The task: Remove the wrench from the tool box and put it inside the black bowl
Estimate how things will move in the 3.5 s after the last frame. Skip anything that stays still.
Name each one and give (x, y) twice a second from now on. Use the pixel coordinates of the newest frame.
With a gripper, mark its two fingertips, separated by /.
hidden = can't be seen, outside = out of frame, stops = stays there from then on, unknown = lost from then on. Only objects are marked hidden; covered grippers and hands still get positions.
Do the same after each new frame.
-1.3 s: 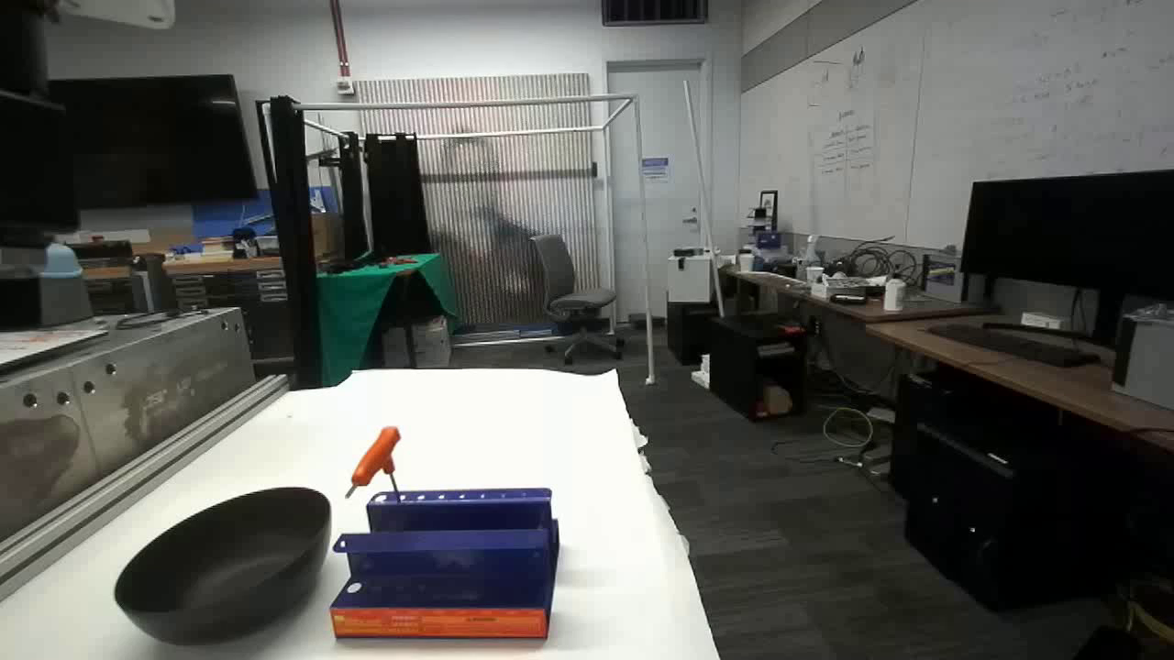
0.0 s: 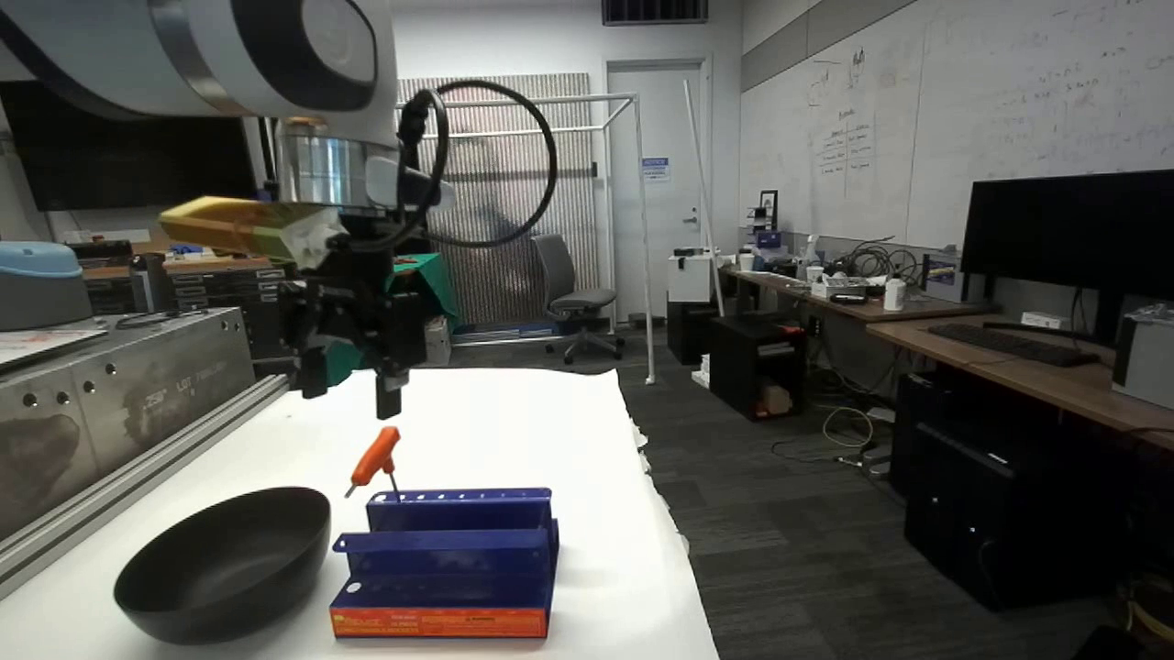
orange T-handle wrench: (382, 478) (382, 479) (382, 480) (343, 439) (279, 370) (228, 412) (228, 484) (264, 519)
gripper: (387, 417)/(318, 399) (408, 460)/(344, 442) (391, 478)/(359, 469) (388, 460)/(374, 456) (319, 341)/(304, 336) (210, 392)/(197, 381) (234, 502)/(224, 488) (275, 498)/(242, 455)

